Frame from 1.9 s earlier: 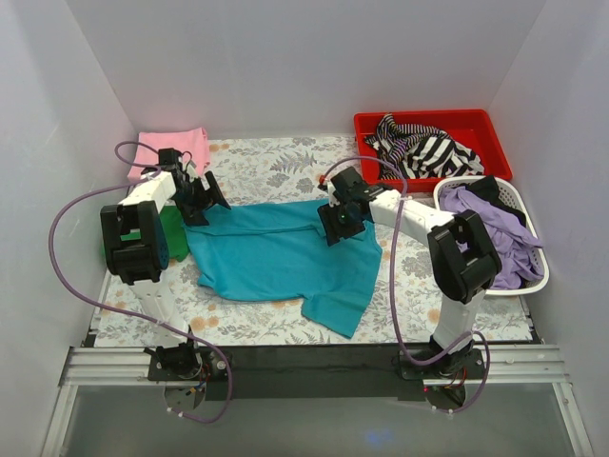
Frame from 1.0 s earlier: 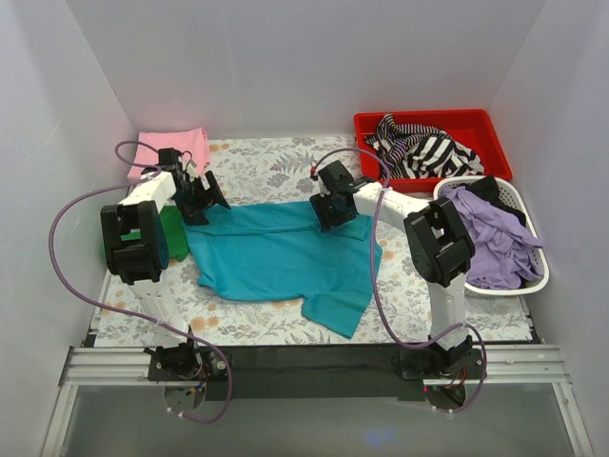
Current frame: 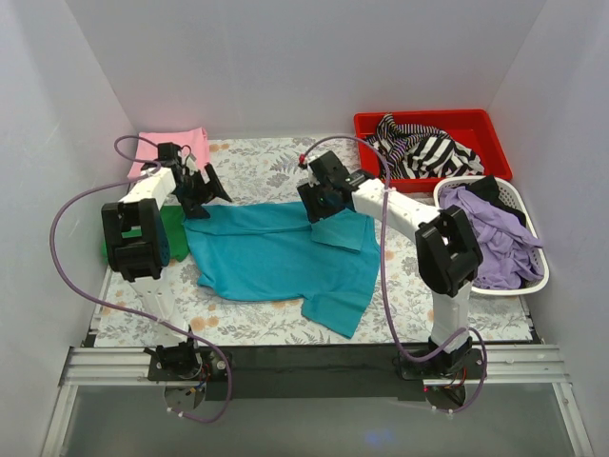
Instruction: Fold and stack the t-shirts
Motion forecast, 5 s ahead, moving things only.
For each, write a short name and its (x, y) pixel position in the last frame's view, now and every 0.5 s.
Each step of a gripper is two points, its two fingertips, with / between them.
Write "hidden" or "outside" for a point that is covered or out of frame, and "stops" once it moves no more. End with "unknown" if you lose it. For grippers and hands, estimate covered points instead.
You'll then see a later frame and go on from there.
teal t-shirt: (287, 259) (287, 259) (285, 238) (287, 230) (287, 229) (287, 229) (287, 229) (287, 229) (284, 227) (278, 229) (278, 229)
robot's left gripper: (210, 215)/(231, 200) (215, 211)/(235, 196) (217, 200)/(236, 185) (221, 190)/(240, 176) (204, 193)/(229, 178) (200, 236)/(217, 219) (186, 252)/(210, 230) (205, 250)/(207, 248) (197, 221)/(199, 220) (184, 235)/(203, 225) (189, 257)/(207, 245)
robot's right gripper: (310, 219)/(325, 213) (318, 217)/(332, 212) (306, 198)/(319, 194) (313, 187)/(329, 181) (283, 206)/(297, 194) (299, 219)/(314, 208) (301, 227)/(316, 217) (302, 230)/(316, 220) (303, 235)/(317, 225) (302, 239)/(316, 229) (301, 241)/(315, 231)

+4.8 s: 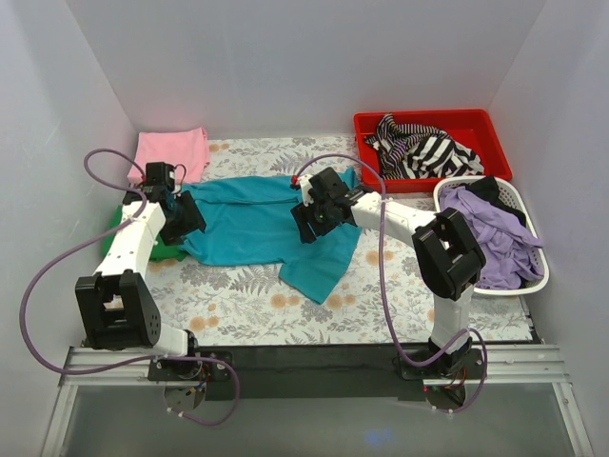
teal t-shirt: (278, 229) (278, 229) (278, 229) (278, 226) (288, 239) (304, 265) (312, 272) (316, 276) (316, 276) (311, 274) (301, 273)
robot's left gripper: (183, 242)/(202, 232) (185, 230)/(202, 218) (179, 223)/(196, 211) (186, 245)/(202, 233) (186, 229)/(202, 218) (185, 222)/(202, 211) (210, 231)/(225, 221) (228, 243)/(243, 232) (245, 243)/(249, 238) (229, 229)/(231, 228) (205, 229)/(208, 228)
robot's right gripper: (301, 240)/(315, 230) (303, 244)/(316, 234) (303, 246)/(317, 237) (304, 238)/(319, 229) (330, 247)/(347, 239) (348, 287)/(367, 280) (323, 238)/(347, 229) (298, 243)/(318, 233) (296, 257)/(314, 248) (290, 255)/(308, 248) (278, 252)/(295, 245)

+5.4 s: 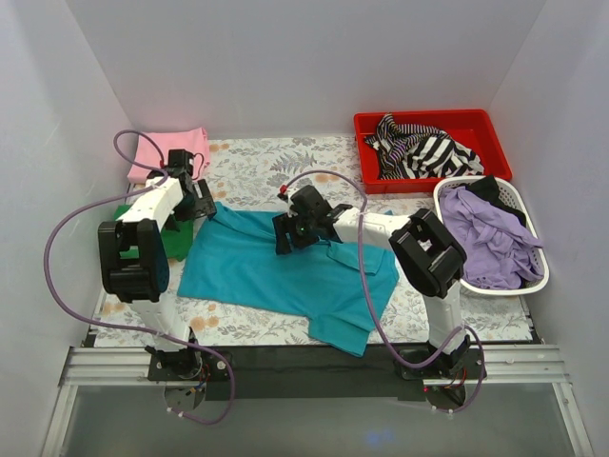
teal t-shirt: (293, 271) (304, 275) (316, 280) (317, 279) (316, 280) stops
robot's left gripper: (179, 229)/(208, 219) (207, 218)/(233, 205) (236, 219)/(258, 205) (245, 214)/(247, 214) (233, 239)/(235, 238) (215, 232)/(242, 218) (229, 226)/(236, 222) (232, 230)/(234, 229) (227, 238)/(228, 237) (220, 255)/(224, 253) (210, 222)/(236, 209)
robot's right gripper: (280, 253)/(297, 246) (301, 260)/(320, 252) (290, 246)/(308, 235) (294, 249)/(311, 238) (295, 251)/(313, 240) (297, 254)/(315, 242) (297, 254)/(315, 243) (297, 255)/(315, 244) stops

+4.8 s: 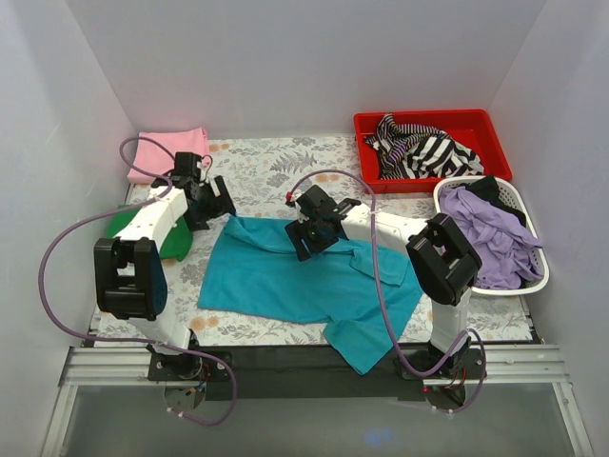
robot's left gripper: (209, 227)/(235, 215) (219, 217)/(243, 204) (229, 250)/(251, 239) (222, 246)/(244, 234) (238, 226)/(257, 213) (235, 237)/(255, 225) (226, 234)/(248, 223) (240, 214)/(259, 202) (238, 222)/(258, 211) (217, 225)/(241, 215) (196, 223)/(223, 212)
robot's right gripper: (299, 259)/(317, 248) (299, 248)/(317, 237) (299, 248)/(318, 237) (301, 248)/(320, 237) (299, 243)/(318, 233) (299, 241)/(317, 231) (297, 240)/(315, 230) (296, 240)/(315, 231) stops

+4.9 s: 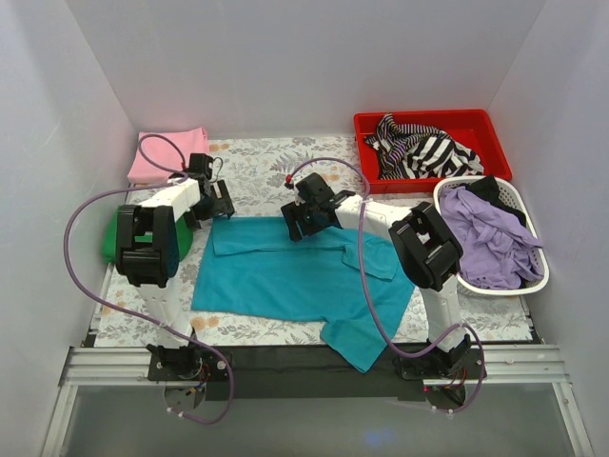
teal t-shirt: (308, 281) (309, 281) (309, 281) (304, 273) (298, 257) stops
robot's left gripper: (199, 227)/(227, 217) (217, 197)/(242, 185) (248, 219)/(271, 209) (235, 227)/(261, 217) (218, 220)/(245, 209) (219, 214)/(246, 202) (218, 236)/(244, 218) (209, 261)/(233, 238) (201, 286)/(225, 260) (205, 310)/(225, 279) (205, 314)/(222, 283)
robot's right gripper: (292, 238)/(311, 229) (304, 233)/(325, 222) (351, 242)/(375, 236) (353, 243)/(377, 239) (338, 217)/(360, 212) (347, 208)/(375, 200) (365, 268)/(394, 267) (370, 301)/(398, 305) (365, 323)/(393, 327) (358, 315)/(386, 316) (352, 305)/(377, 306)

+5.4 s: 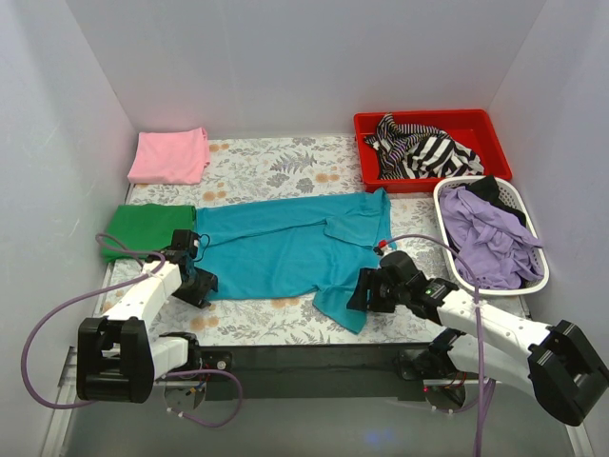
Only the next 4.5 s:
teal t-shirt: (297, 254) (297, 254) (297, 253) (297, 250) (296, 245) (294, 239) stops
robot's left gripper: (208, 303)/(214, 291) (211, 298)/(212, 296) (214, 295)/(215, 293) (212, 283)/(213, 281) (211, 278)/(212, 277) (209, 263)/(210, 261) (210, 251)/(211, 249) (204, 257)/(221, 241) (195, 233)/(216, 213) (207, 234)/(228, 215)
robot's right gripper: (347, 305)/(364, 307) (357, 321)/(369, 321) (359, 321)/(359, 321) (363, 295)/(363, 295) (371, 271)/(371, 271) (383, 248)/(383, 248) (379, 242)/(379, 242) (369, 237)/(390, 235) (353, 225)/(376, 222) (331, 248)/(350, 245)

